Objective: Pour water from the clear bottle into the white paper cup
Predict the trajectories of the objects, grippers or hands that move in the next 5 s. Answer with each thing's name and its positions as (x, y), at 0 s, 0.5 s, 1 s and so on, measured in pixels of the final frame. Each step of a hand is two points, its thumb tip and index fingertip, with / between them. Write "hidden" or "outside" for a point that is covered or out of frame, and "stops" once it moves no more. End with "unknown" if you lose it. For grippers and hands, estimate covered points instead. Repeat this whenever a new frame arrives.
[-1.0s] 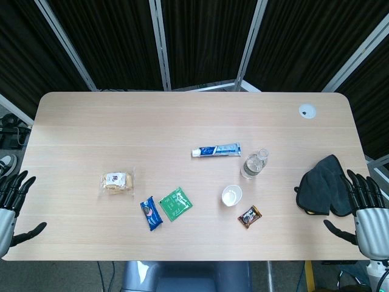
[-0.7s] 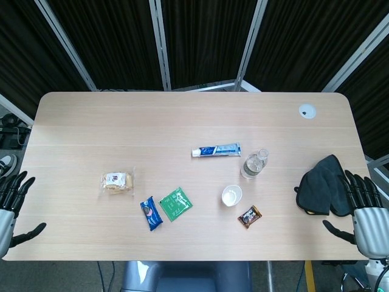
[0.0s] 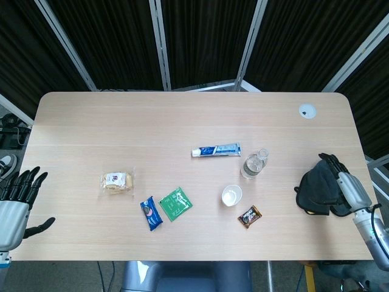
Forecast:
clear plastic bottle: (255, 164) (255, 164) (255, 164) (255, 164) (255, 162) (264, 161) (277, 169) (279, 179) (273, 178) (270, 175) (270, 174)
right robot hand: (318, 204)/(320, 155) (274, 188)/(276, 150) (257, 180)/(262, 144) (251, 175)/(258, 141) (248, 170)/(253, 147) (255, 170)/(258, 151) (270, 180)/(270, 158) (278, 192)/(271, 167) (272, 189)/(265, 165) (268, 186)/(260, 162) (267, 185)/(258, 162)

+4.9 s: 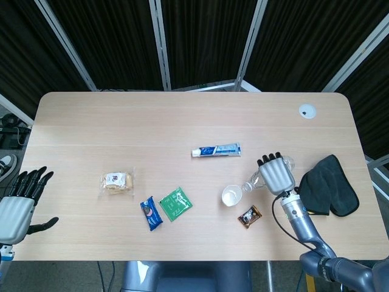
clear plastic bottle: (270, 174) (270, 172) (271, 170) (271, 171) (272, 170) (273, 169) (267, 170) (262, 166) (258, 161) (254, 163) (254, 166)
right robot hand: (267, 186)/(258, 162) (266, 185)/(257, 161) (266, 184)/(258, 159) (265, 184)/(257, 161) (265, 184)/(257, 161) (266, 183)/(259, 159) (265, 182)/(259, 157) (257, 175)/(257, 153) (248, 170)/(254, 150) (245, 171)/(250, 152) (245, 176)/(249, 147)

